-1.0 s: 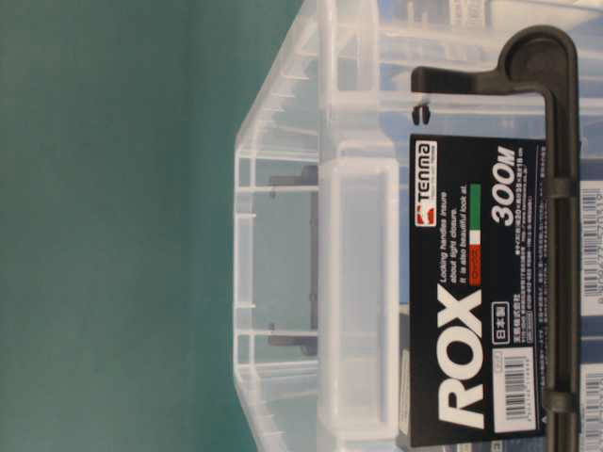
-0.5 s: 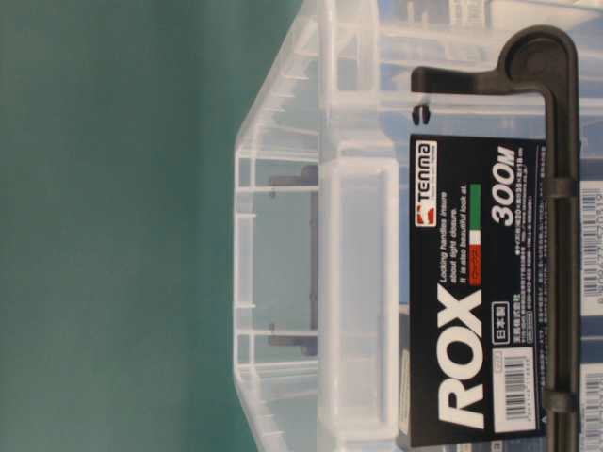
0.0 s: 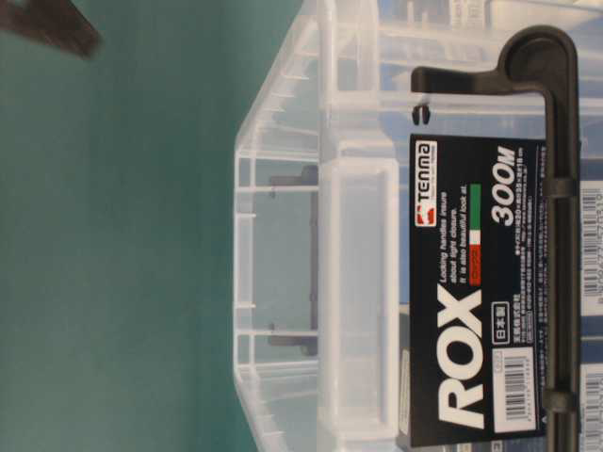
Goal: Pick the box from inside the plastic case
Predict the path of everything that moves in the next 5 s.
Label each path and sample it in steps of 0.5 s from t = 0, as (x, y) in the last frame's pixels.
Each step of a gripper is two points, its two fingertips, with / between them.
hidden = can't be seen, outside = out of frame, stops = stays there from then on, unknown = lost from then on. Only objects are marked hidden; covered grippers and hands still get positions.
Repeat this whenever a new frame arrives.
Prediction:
small dark box with white label: (484, 379) (484, 379) (484, 379) (484, 379) (484, 379) (483, 375) (481, 370) (474, 366) (234, 312) (84, 83) hidden
black robot gripper: (98, 48)/(92, 45) (235, 205)/(228, 204) (313, 290)/(303, 289) (362, 362)/(340, 339) (405, 389)/(379, 361) (419, 390)/(394, 365) (414, 379)/(391, 359) (438, 367)/(423, 356) (226, 311)/(217, 306) (79, 72)/(71, 71) outside

